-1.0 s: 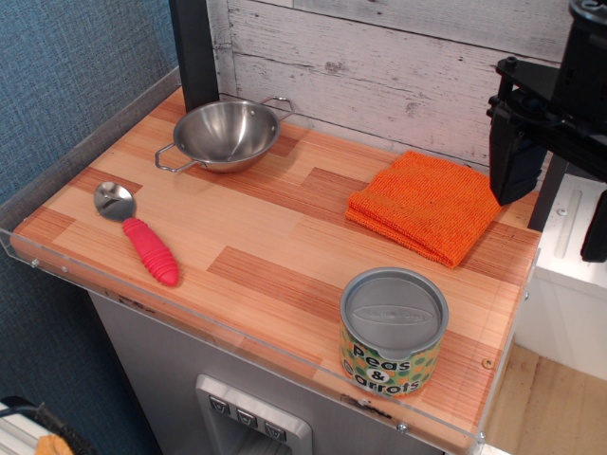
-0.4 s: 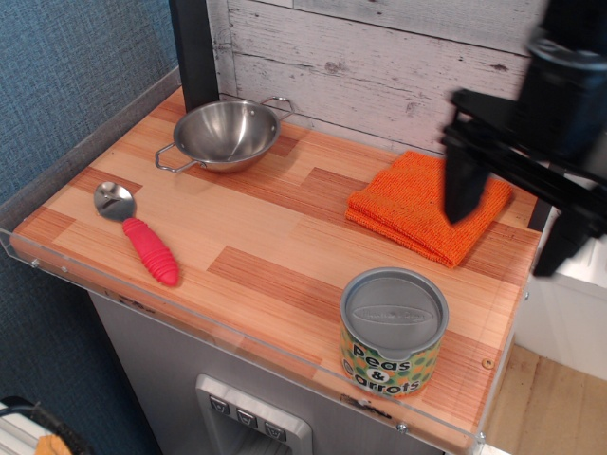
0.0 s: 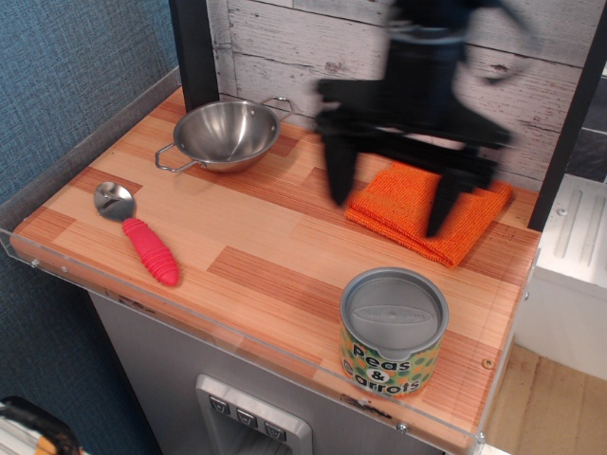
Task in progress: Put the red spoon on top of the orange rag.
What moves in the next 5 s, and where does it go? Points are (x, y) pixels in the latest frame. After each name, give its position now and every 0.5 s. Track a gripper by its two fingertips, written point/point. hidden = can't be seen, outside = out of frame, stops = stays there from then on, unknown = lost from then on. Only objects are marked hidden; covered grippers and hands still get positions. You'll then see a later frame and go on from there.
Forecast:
red-handled spoon: (138, 234) (138, 234) (138, 234) (138, 234) (138, 234) (138, 235) (143, 239) (186, 202) (265, 157) (347, 150) (376, 154)
black robot gripper: (340, 205)/(431, 236) (195, 225)/(283, 216) (125, 237)/(201, 205) (112, 251)/(177, 215) (110, 267)/(171, 233) (120, 266)/(166, 242) (136, 266)/(168, 250) (182, 230)/(212, 211) (263, 185)/(288, 158) (351, 173)/(371, 148) (381, 175)/(399, 152)

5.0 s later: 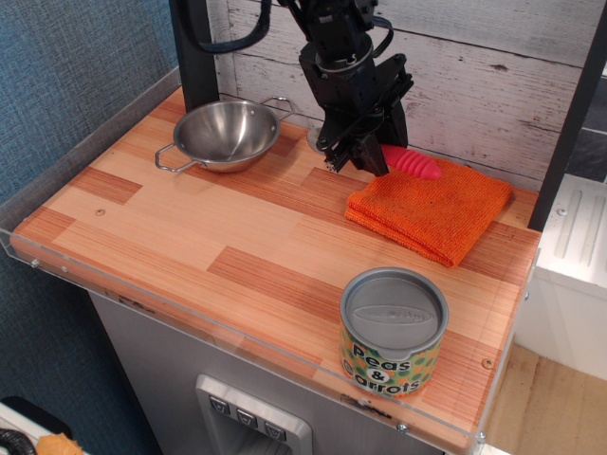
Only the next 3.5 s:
red-handled spoon: (376, 154) (370, 171) (372, 181) stops
black robot gripper: (381, 175)/(399, 152) (375, 191)/(394, 169) (377, 197)/(400, 173) (363, 192)/(405, 158) (347, 157)/(408, 131) (288, 124)/(363, 124) (203, 108)/(275, 116) (125, 100)/(196, 115)

